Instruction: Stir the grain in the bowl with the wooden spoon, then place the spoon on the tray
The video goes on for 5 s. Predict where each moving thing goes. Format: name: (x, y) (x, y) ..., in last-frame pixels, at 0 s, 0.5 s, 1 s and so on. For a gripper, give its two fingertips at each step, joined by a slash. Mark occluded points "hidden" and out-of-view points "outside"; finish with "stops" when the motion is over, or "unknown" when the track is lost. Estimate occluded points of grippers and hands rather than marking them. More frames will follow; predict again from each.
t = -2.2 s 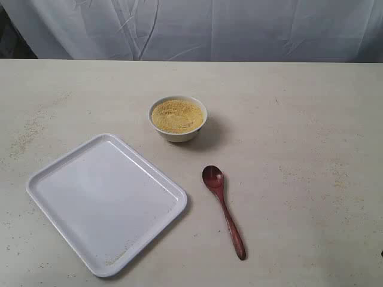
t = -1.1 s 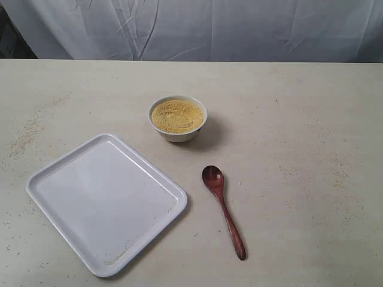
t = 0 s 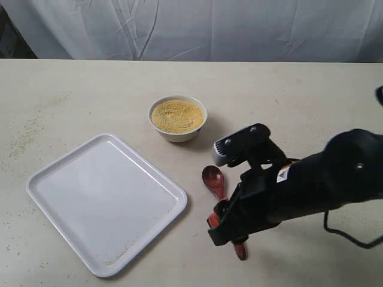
orange and black gripper: (211, 222)/(230, 203) (210, 164)/(223, 150) (210, 106)/(216, 98) (206, 95)/(208, 89) (202, 111)/(202, 105) (200, 103)/(200, 97) (204, 109)/(204, 103) (202, 115)/(202, 109) (202, 110)/(202, 104) (206, 102)/(206, 96) (206, 102)/(206, 96)

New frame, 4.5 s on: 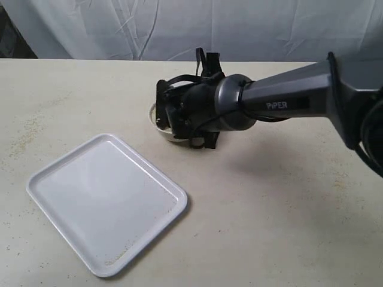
dark wooden spoon: hidden hidden hidden (211, 99) (155, 117) (124, 166) (120, 191) stops
orange and black gripper: (206, 102)/(206, 96) (206, 102)/(206, 96) (206, 102)/(206, 96) (206, 102)/(206, 96) (156, 123)/(159, 118) (126, 172)/(131, 168) (116, 152)/(126, 143) (175, 157)/(182, 146) (279, 200)/(276, 190) outside outside

